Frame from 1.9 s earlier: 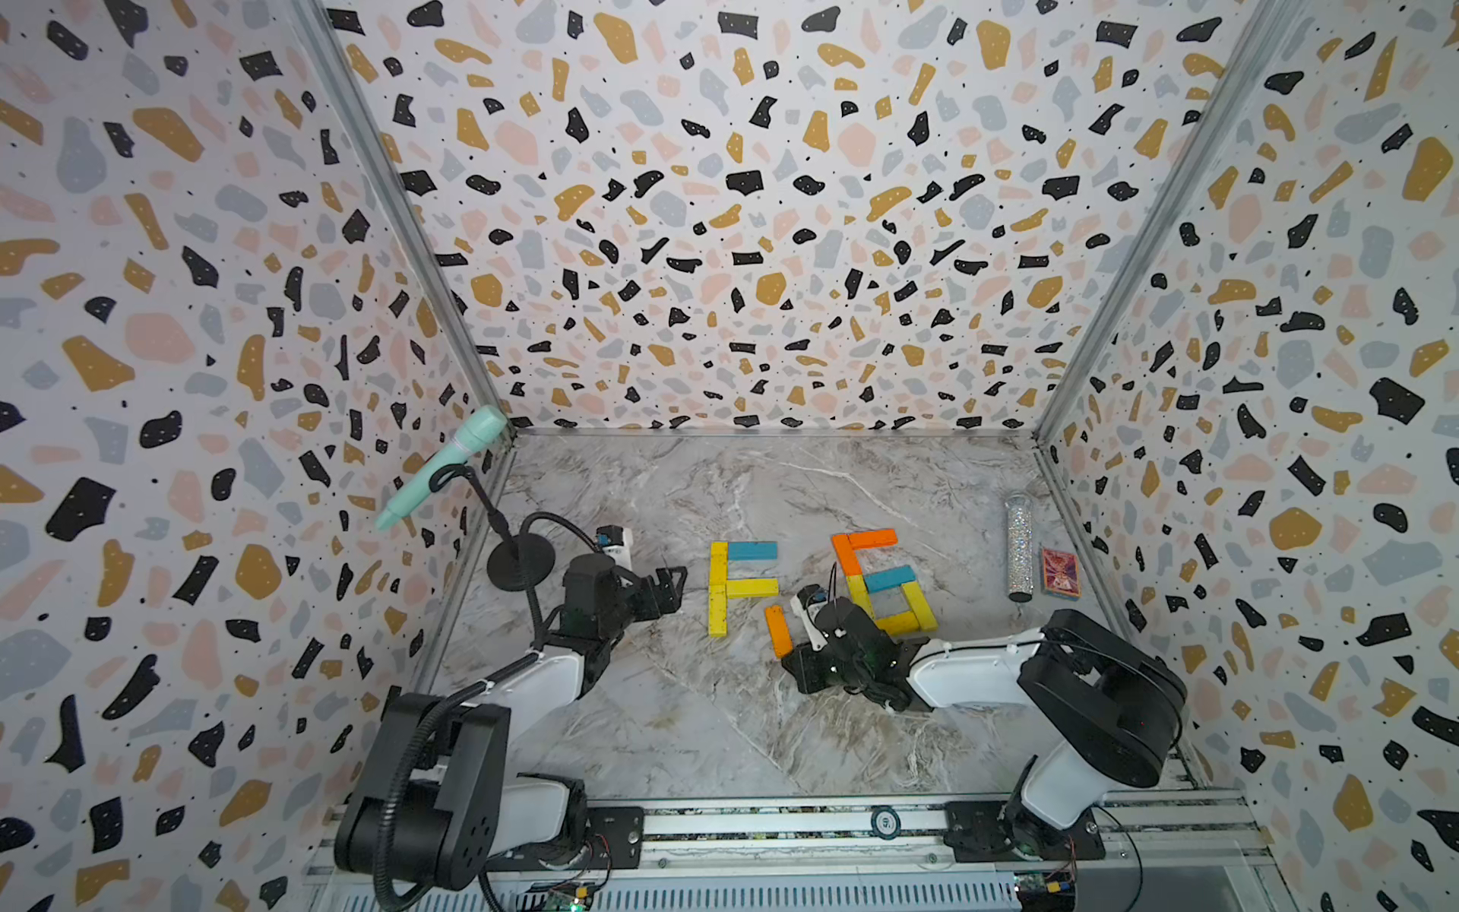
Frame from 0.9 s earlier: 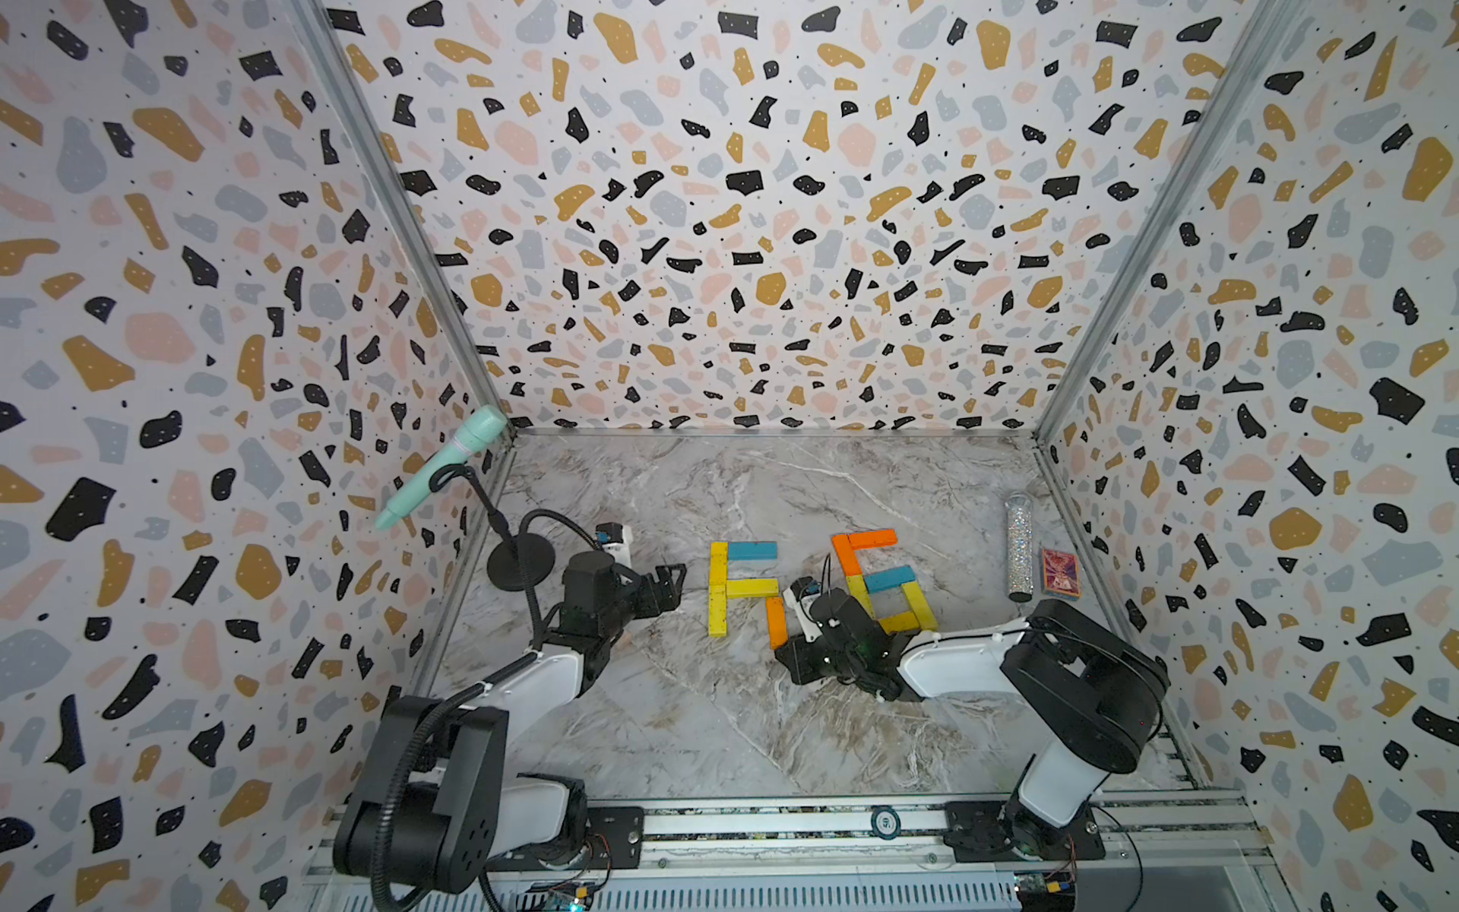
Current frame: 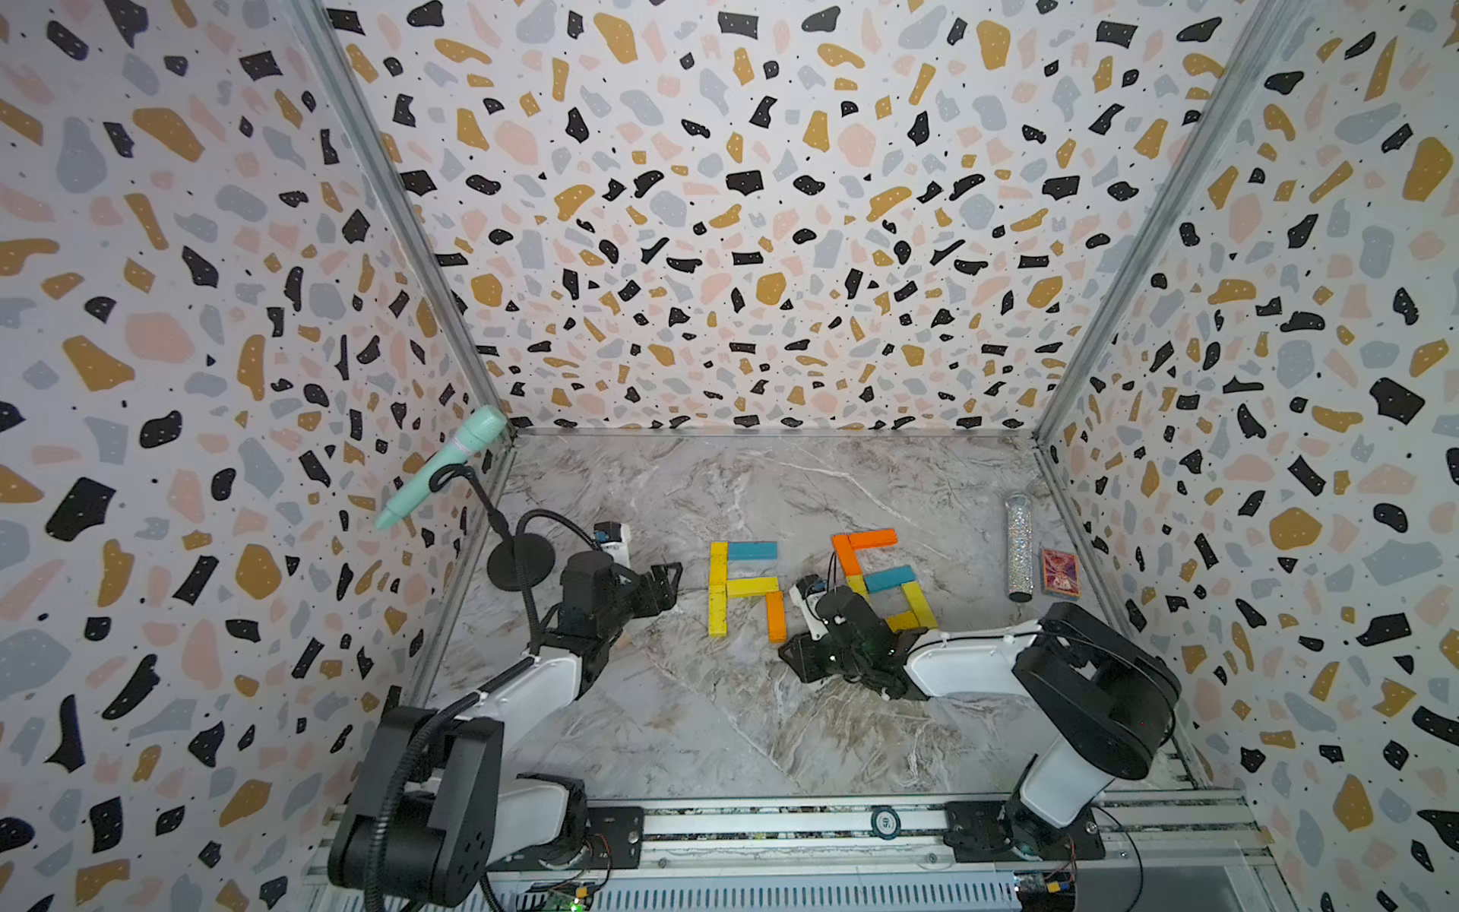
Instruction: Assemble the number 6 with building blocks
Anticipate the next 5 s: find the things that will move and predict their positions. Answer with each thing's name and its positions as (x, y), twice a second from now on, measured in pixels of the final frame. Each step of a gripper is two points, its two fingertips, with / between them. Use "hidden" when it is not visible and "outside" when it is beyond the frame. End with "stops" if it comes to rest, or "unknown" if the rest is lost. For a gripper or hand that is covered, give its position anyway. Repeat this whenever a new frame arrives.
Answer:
natural wood block: hidden hidden hidden hidden (609, 625) (607, 625) (606, 625) (653, 642) (696, 660) (717, 671) (737, 681)
left gripper: (682, 568)/(677, 595) (676, 577)/(672, 604) (675, 590)/(670, 616) (673, 582)/(670, 607) (623, 523)/(631, 555) (584, 483)/(597, 521) (580, 484)/(593, 521) (595, 505)/(604, 540) (619, 549)/(624, 580) (645, 601)/(645, 628) (671, 653)/(666, 676)
right gripper: (777, 650)/(787, 661) (799, 633)/(808, 644) (789, 625)/(798, 636) (764, 610)/(773, 621) (681, 629)/(691, 640) (619, 647)/(631, 658) (607, 639)/(618, 651) (656, 653)/(669, 663) (705, 671)/(718, 681) (729, 679)/(741, 690) (753, 688)/(764, 699)

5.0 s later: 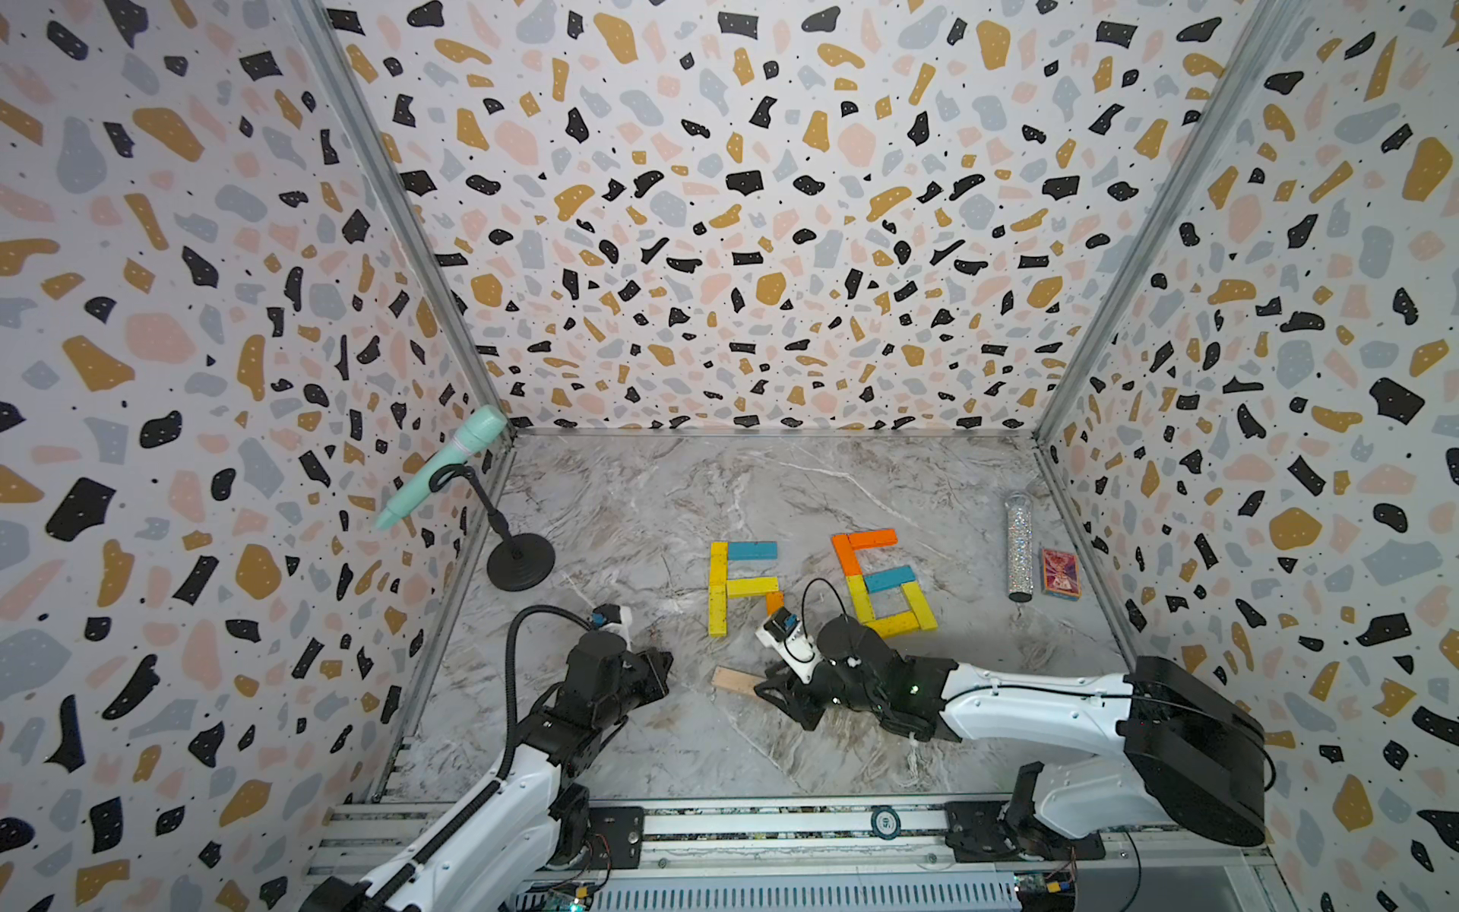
natural wood block: (739, 682) (741, 682) (741, 682) (739, 675) (738, 665) (736, 659) stops
left gripper: (672, 657)/(668, 679) (700, 679)/(691, 695) (707, 686)/(698, 702) (720, 685)/(709, 701) (716, 680)/(707, 696) (714, 675)/(705, 691) (716, 671)/(708, 687) stops

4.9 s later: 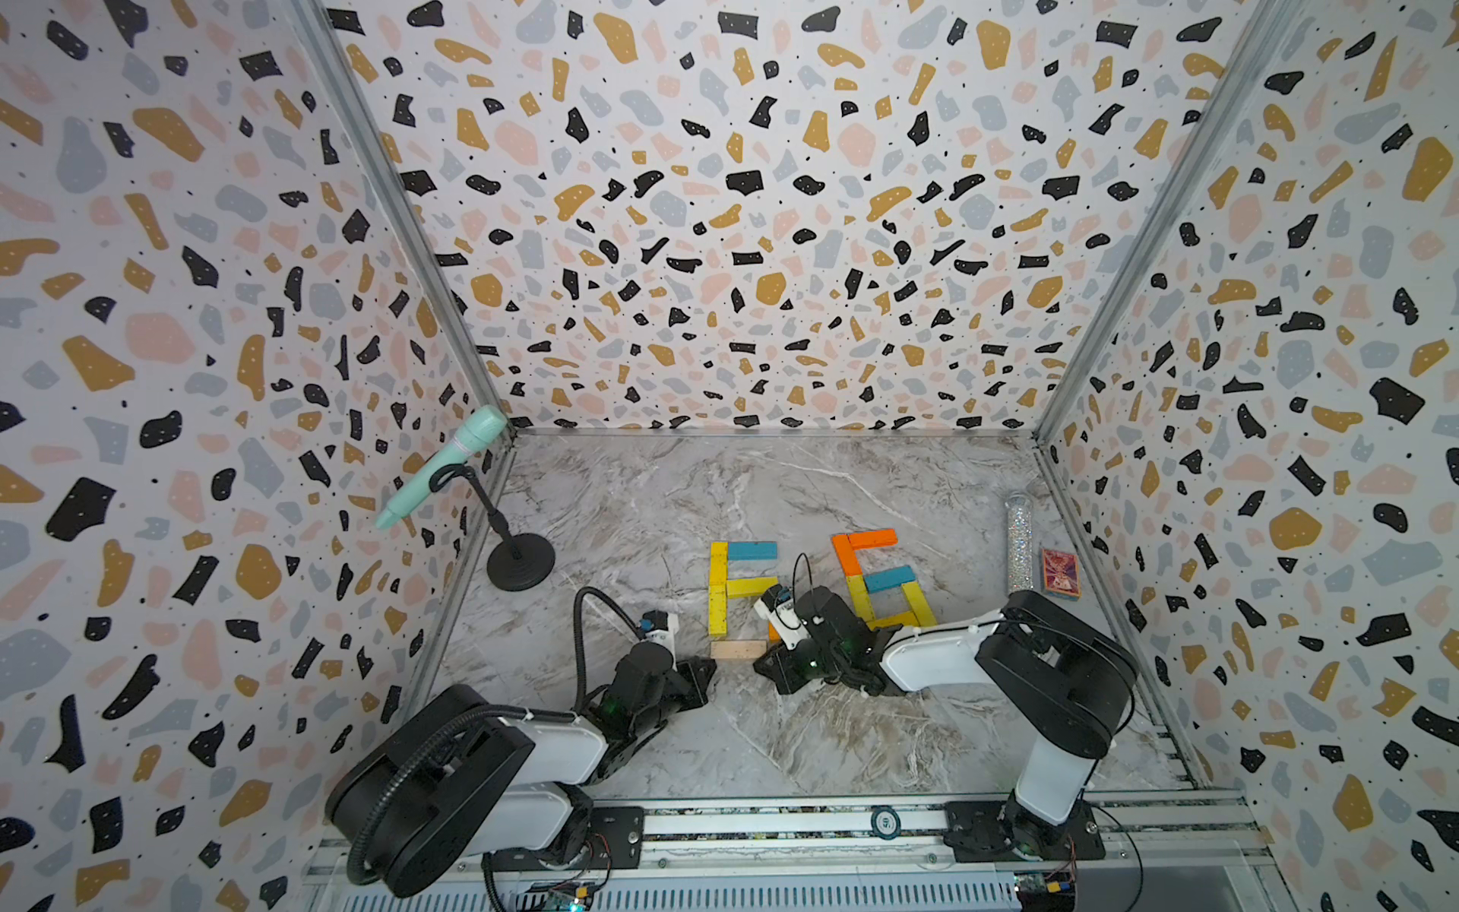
right gripper: (752, 663)/(764, 675) (751, 662)/(762, 674) (750, 661)/(761, 672) (752, 659)/(761, 671) (775, 627)/(784, 639) (781, 632)/(790, 643) (786, 636)/(795, 648) (796, 625)/(805, 636) (787, 616)/(797, 627) (783, 619)/(792, 631) (782, 629)/(791, 640)

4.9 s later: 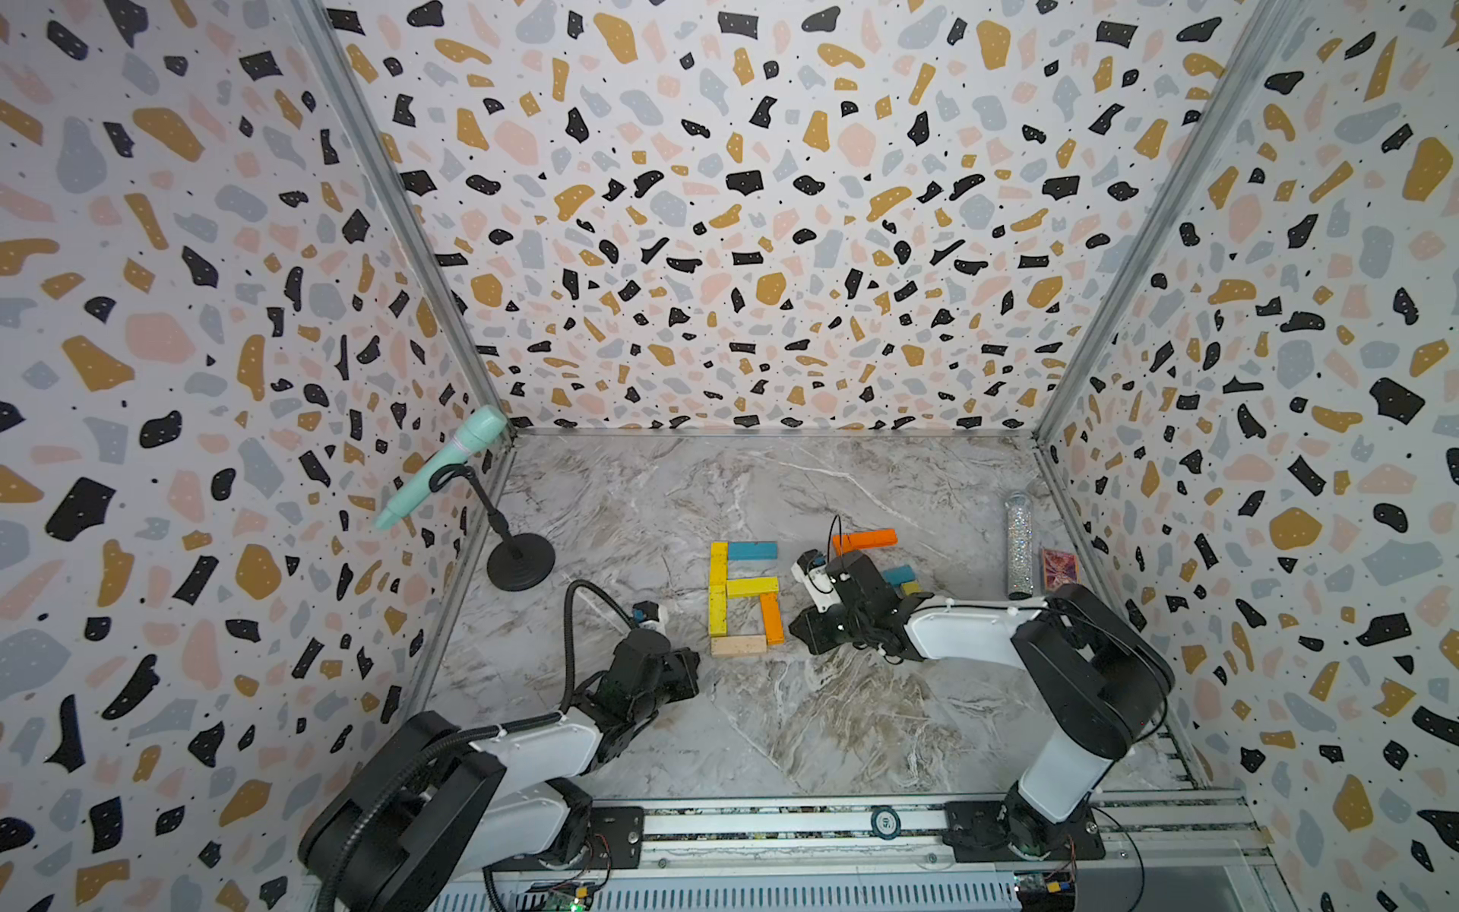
right gripper: (787, 625)/(796, 636) (763, 646)/(773, 657) (745, 661)/(756, 672) (740, 658)/(752, 669) (729, 661)/(741, 673) (716, 658)/(728, 669) (710, 654)/(721, 665) (736, 626)/(748, 637) (784, 626)/(793, 637) stops

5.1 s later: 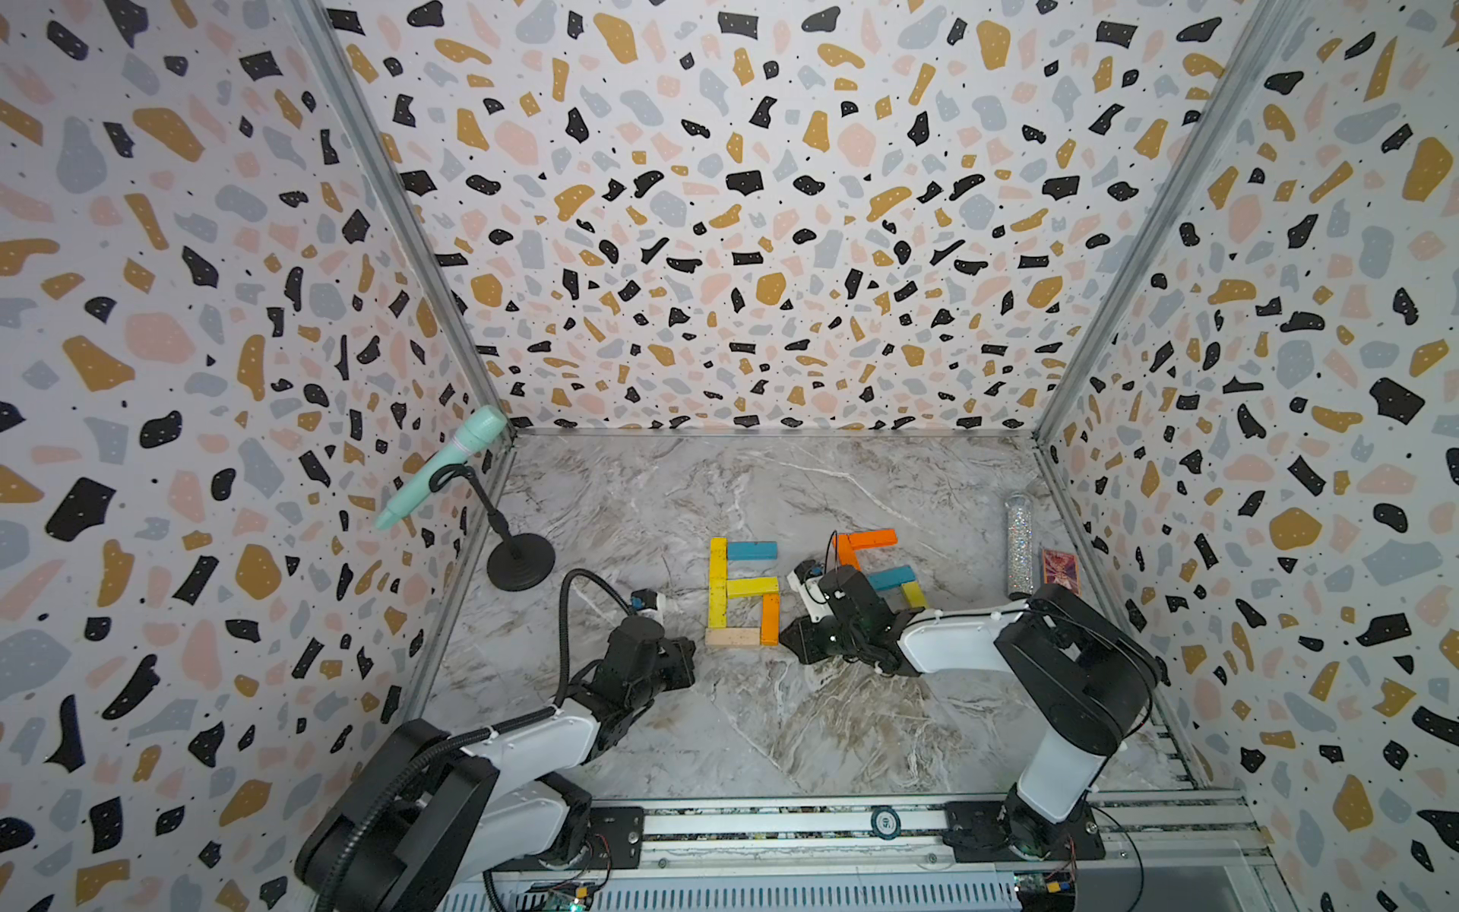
right gripper: (780, 634)/(789, 645) (793, 596)/(802, 607) (781, 581)/(791, 592) (780, 579)/(789, 591) (784, 579)/(793, 591) (788, 579)/(797, 591) (787, 584)/(796, 595) (784, 590)/(793, 602) stops

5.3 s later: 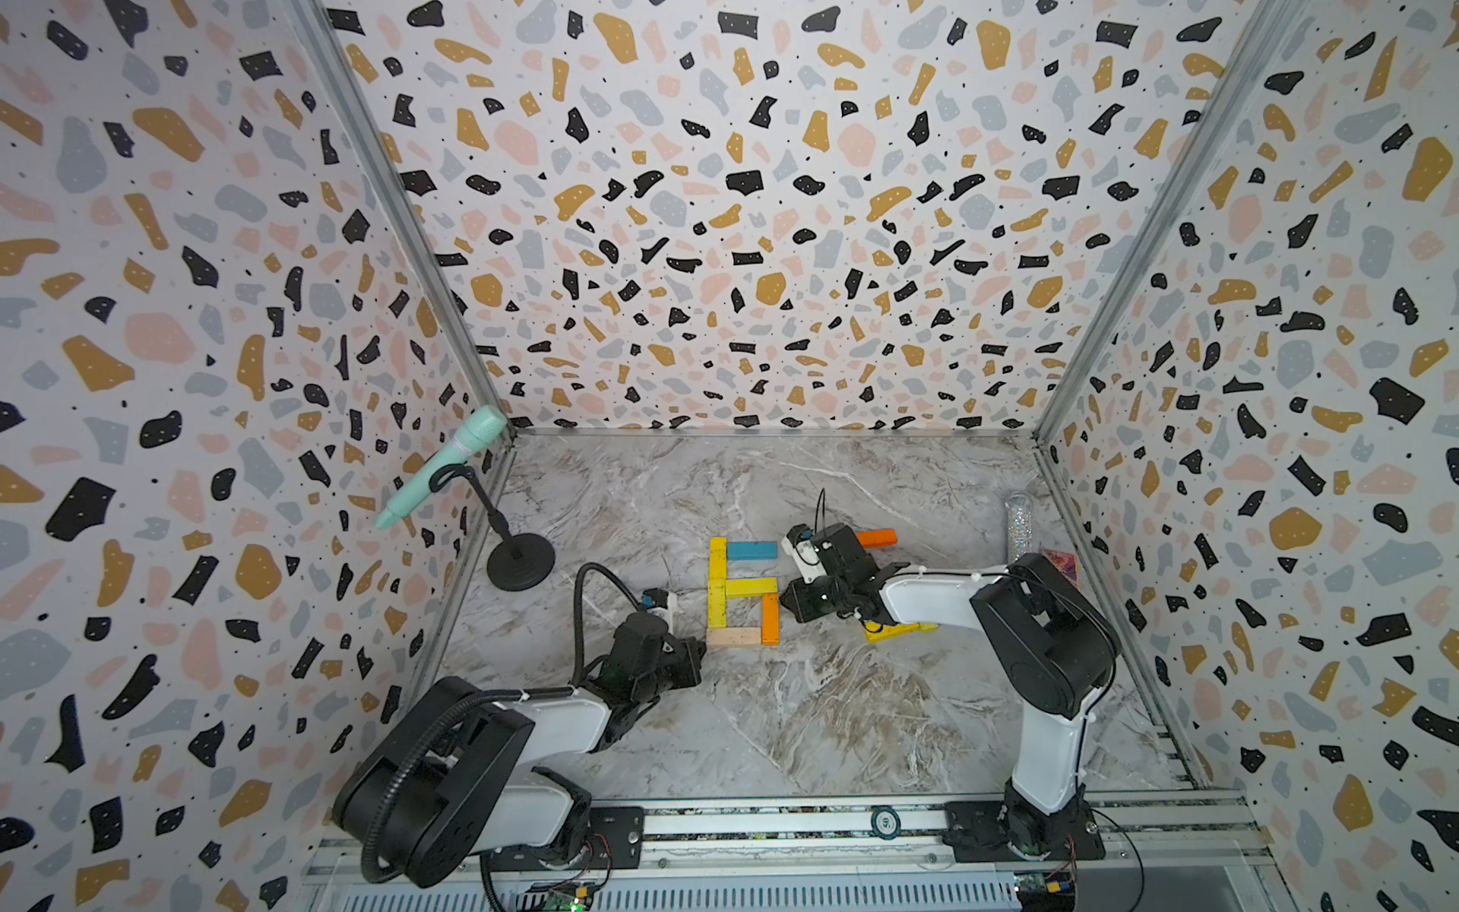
left gripper: (704, 643)/(702, 661) (702, 645)/(700, 663) (691, 602)/(695, 622) (702, 563)/(704, 581) (704, 554)/(707, 575) (704, 554)/(707, 575) (704, 554)/(707, 575) (706, 543)/(708, 562) (708, 534)/(710, 552) stops
right gripper: (780, 593)/(789, 604) (780, 591)/(789, 602) (788, 564)/(797, 576) (782, 549)/(789, 561) (770, 547)/(777, 559) (755, 547)/(765, 559) (746, 547)/(755, 559) (761, 540)/(770, 552) stops

